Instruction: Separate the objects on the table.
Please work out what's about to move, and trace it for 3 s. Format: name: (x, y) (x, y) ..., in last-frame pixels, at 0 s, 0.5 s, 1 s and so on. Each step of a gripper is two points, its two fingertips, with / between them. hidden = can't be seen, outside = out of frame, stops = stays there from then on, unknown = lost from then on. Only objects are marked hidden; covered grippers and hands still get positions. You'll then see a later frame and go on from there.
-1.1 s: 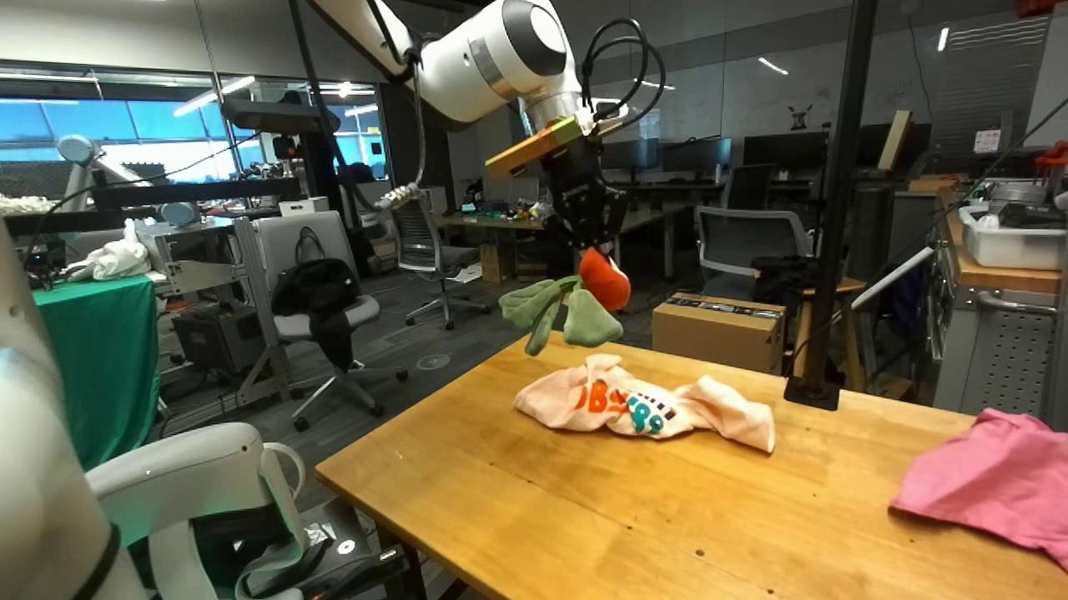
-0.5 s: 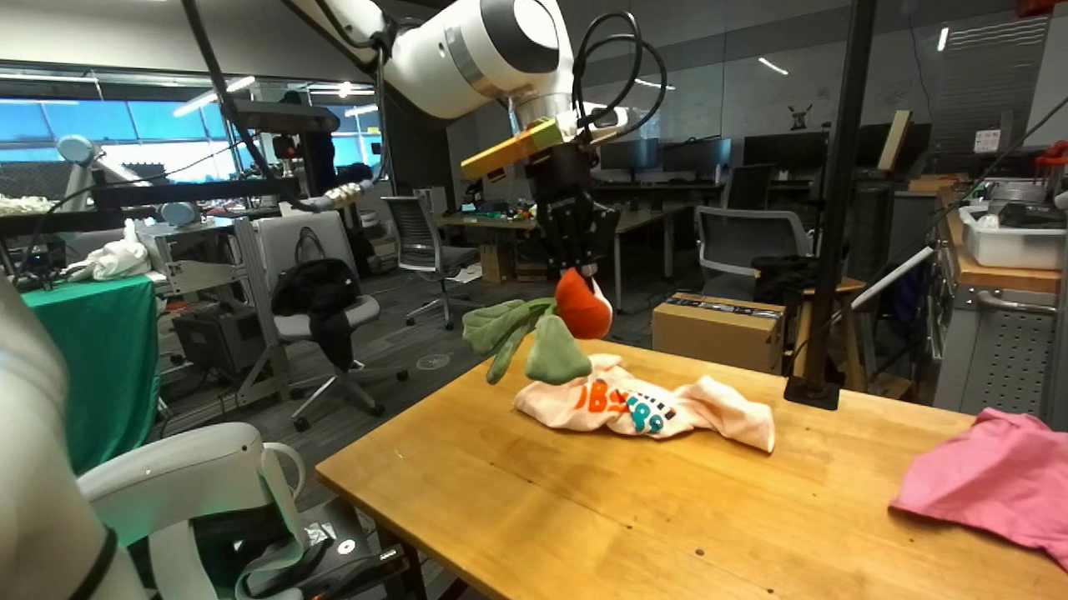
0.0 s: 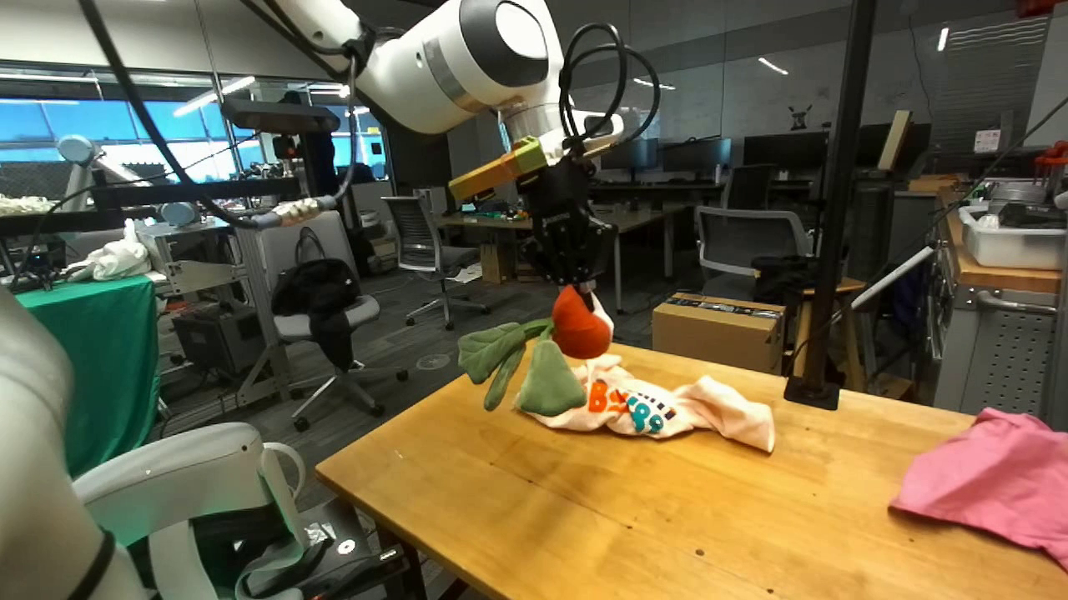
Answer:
red plush radish with green leaves: (539, 353) (541, 383) (527, 414) (513, 445) (529, 482) (536, 497) (536, 497)
gripper: (589, 312)/(584, 312) (589, 333)/(584, 333) (569, 370)/(564, 369) (563, 395)/(559, 393) (555, 419)/(543, 413) (564, 415)/(530, 400) (563, 315)/(514, 316)

